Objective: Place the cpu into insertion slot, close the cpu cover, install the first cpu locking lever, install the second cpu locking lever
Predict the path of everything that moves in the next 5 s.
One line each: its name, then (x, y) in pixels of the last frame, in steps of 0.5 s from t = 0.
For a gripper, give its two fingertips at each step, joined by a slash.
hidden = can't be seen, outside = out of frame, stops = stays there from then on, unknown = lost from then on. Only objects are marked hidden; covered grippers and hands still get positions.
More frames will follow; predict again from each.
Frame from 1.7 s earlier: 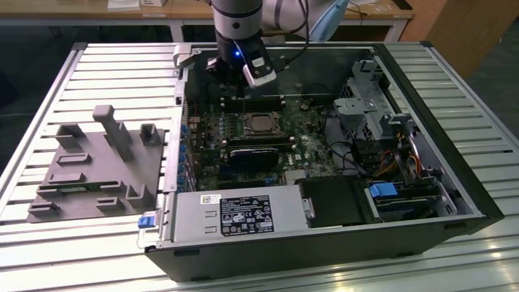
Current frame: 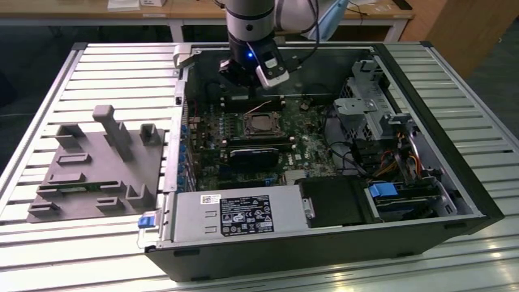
gripper: (254, 95)/(253, 95) (256, 96)/(256, 96) (259, 96)/(259, 96) (262, 96)/(262, 96) (262, 97)/(262, 97) (262, 98)/(262, 98) stops

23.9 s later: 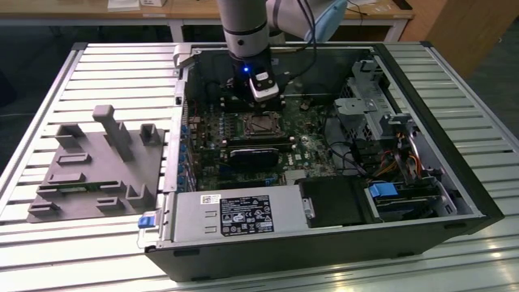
gripper: (261, 113)/(261, 113) (261, 116)/(260, 116) (261, 120)/(261, 120) (261, 122)/(261, 122) (263, 123)/(263, 123) (264, 123)/(264, 123) (264, 120)/(264, 120) stops

